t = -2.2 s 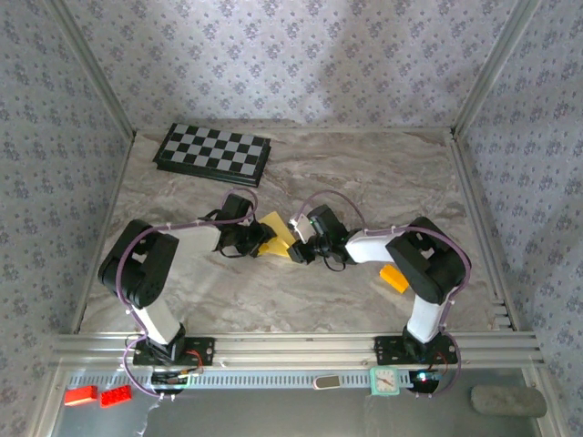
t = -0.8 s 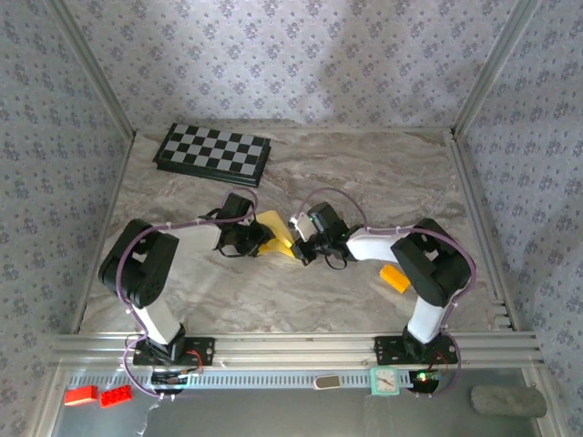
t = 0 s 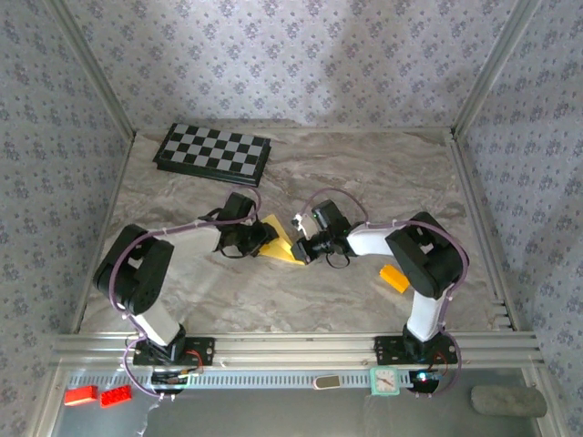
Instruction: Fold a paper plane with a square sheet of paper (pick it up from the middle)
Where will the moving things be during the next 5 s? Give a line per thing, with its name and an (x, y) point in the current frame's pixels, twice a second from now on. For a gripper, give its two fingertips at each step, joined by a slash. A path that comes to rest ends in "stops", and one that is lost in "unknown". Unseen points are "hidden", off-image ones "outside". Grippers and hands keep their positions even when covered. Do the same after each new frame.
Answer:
robot's left gripper: (268, 246)/(276, 239) (269, 249)/(279, 240) (267, 250)/(279, 241) (267, 251)/(280, 240) (267, 236)/(279, 226) (278, 233)/(283, 228) (283, 241)/(288, 237) (282, 240)/(286, 236) (282, 240)/(286, 237) (282, 240)/(286, 237) (282, 237)/(287, 232)

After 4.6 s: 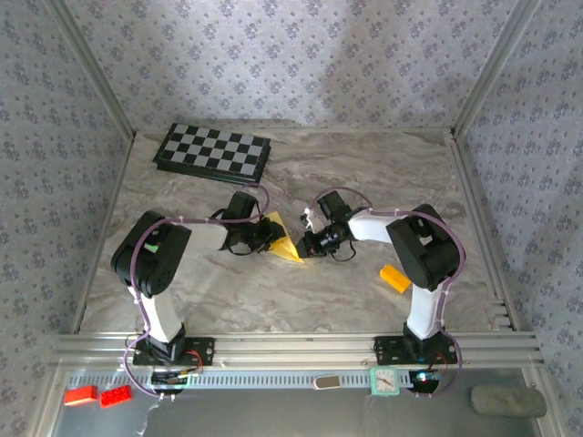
robot's right gripper: (297, 256)/(299, 256) (297, 257)/(299, 257) (297, 257)/(299, 257) (296, 257)/(299, 257) (295, 249)/(302, 249) (292, 245)/(295, 245) (291, 253)/(293, 253) (292, 255)/(294, 255) stops

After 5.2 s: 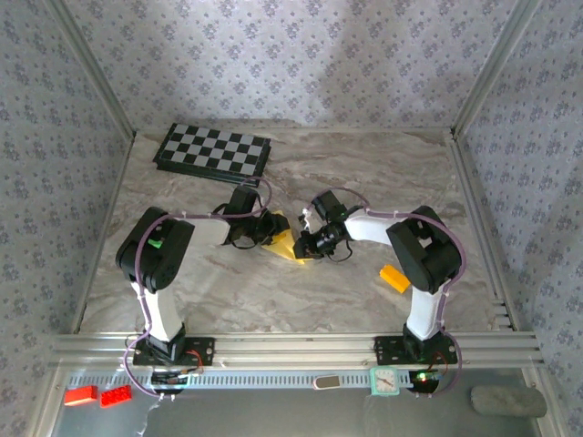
robot's left gripper: (285, 234)/(291, 229) (286, 235)/(291, 230) (287, 235)/(292, 229) (288, 234)/(294, 228) (288, 234)/(294, 228) (288, 234)/(294, 228) (288, 233)/(295, 226) (284, 229)/(291, 222) (293, 241)/(297, 238) (292, 246)/(295, 244) (291, 246)/(294, 244)
robot's right gripper: (295, 257)/(298, 258) (296, 259)/(299, 259) (296, 259)/(299, 259) (296, 259)/(299, 259) (306, 266)/(310, 266) (292, 247)/(295, 248) (297, 251)/(300, 252) (302, 255)/(304, 255) (304, 258)/(306, 257) (305, 257)/(306, 257) (307, 252)/(309, 252)

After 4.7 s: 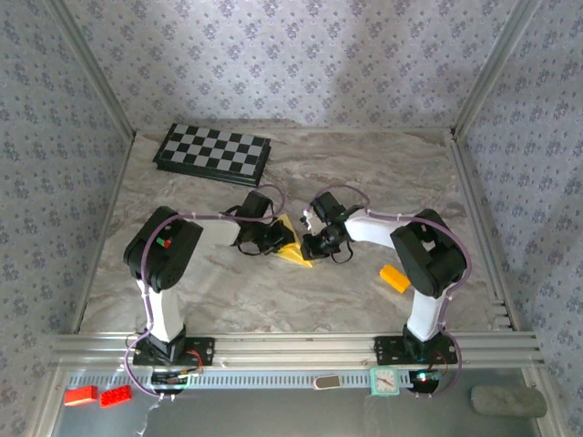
robot's left gripper: (292, 245)/(295, 243) (292, 246)/(294, 244) (292, 246)/(295, 244) (293, 243)/(297, 241) (293, 244)/(297, 242) (291, 242)/(294, 240) (292, 241)/(295, 239) (291, 239)/(295, 236) (282, 226)/(288, 223) (275, 221)/(281, 217) (255, 201)/(264, 196)

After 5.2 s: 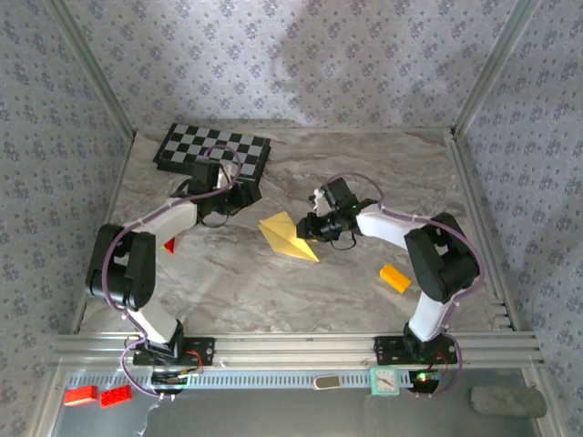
yellow folded paper: (285, 237) (285, 237) (284, 236) (279, 232) (273, 208) (270, 192) (270, 187) (262, 192) (249, 205) (238, 217) (246, 223)
robot's left gripper: (250, 203)/(261, 196) (242, 225)/(260, 210) (244, 225)/(262, 211) (248, 223)/(264, 208) (270, 213)/(280, 201) (276, 200)/(280, 194) (277, 195)/(279, 193) (274, 202)/(275, 202) (246, 210)/(246, 210) (244, 228)/(244, 228) (254, 233)/(260, 236)
robot's right gripper: (298, 235)/(304, 237) (294, 230)/(303, 231) (291, 231)/(294, 232) (287, 223)/(288, 223) (280, 194)/(281, 194) (280, 182)/(280, 182) (282, 179)/(282, 179) (298, 175)/(307, 181) (324, 190)/(339, 194) (331, 191)/(347, 195) (333, 193)/(349, 198)

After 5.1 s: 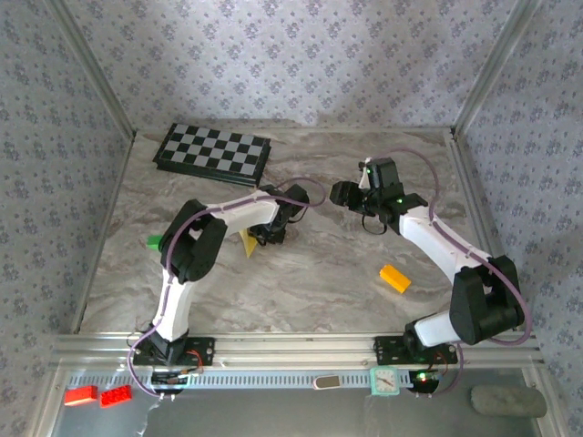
yellow folded paper: (249, 225) (260, 229) (261, 229) (261, 229) (261, 229) (268, 228) (277, 227) (283, 227) (285, 227) (286, 231) (289, 231)
robot's left gripper: (256, 235)/(264, 237) (273, 241)/(288, 242) (236, 228)/(257, 222) (189, 252)/(214, 233) (191, 250)/(216, 230) (202, 247)/(224, 227) (231, 238)/(248, 224) (269, 244)/(277, 236) (277, 239)/(280, 235) (279, 240)/(281, 238) (279, 242)/(281, 240)
robot's right gripper: (334, 193)/(349, 199) (339, 196)/(354, 203) (308, 200)/(324, 204) (248, 226)/(265, 223) (254, 231)/(260, 229) (268, 219)/(270, 219) (283, 232)/(285, 233) (289, 234)/(292, 235) (289, 235)/(291, 236) (291, 239)/(294, 240) (297, 228)/(303, 232)

